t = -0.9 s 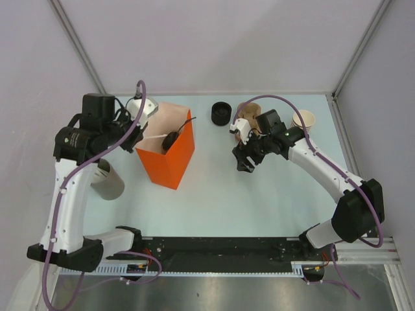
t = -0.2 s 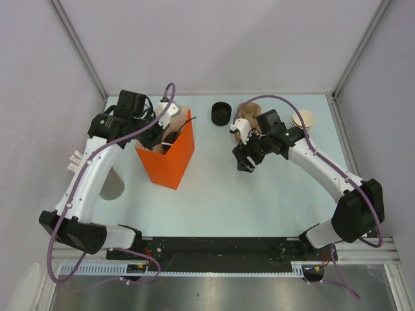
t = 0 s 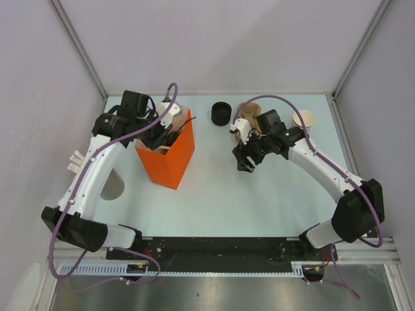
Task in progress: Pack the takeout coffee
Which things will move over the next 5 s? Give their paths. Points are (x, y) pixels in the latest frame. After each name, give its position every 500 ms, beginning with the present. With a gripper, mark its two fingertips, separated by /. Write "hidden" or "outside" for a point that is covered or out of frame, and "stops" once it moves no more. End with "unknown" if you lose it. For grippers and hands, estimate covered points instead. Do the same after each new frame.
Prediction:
robot's left gripper: (162, 140)/(165, 143) (152, 125)/(169, 143) (128, 117)/(151, 135) (104, 119)/(127, 127) (106, 128)/(125, 132) (109, 131)/(128, 136) (110, 133)/(128, 137) (110, 133)/(128, 137) (111, 133)/(129, 138) (109, 132)/(128, 137) (102, 131)/(125, 136)
robot's right gripper: (238, 169)/(246, 155) (238, 169)/(246, 155) (239, 168)/(247, 154) (240, 167)/(249, 153) (239, 169)/(250, 152) (240, 168)/(251, 151) (241, 167)/(252, 150) (245, 161)/(257, 146) (246, 156)/(258, 141) (255, 139)/(274, 128) (279, 117)/(305, 113)

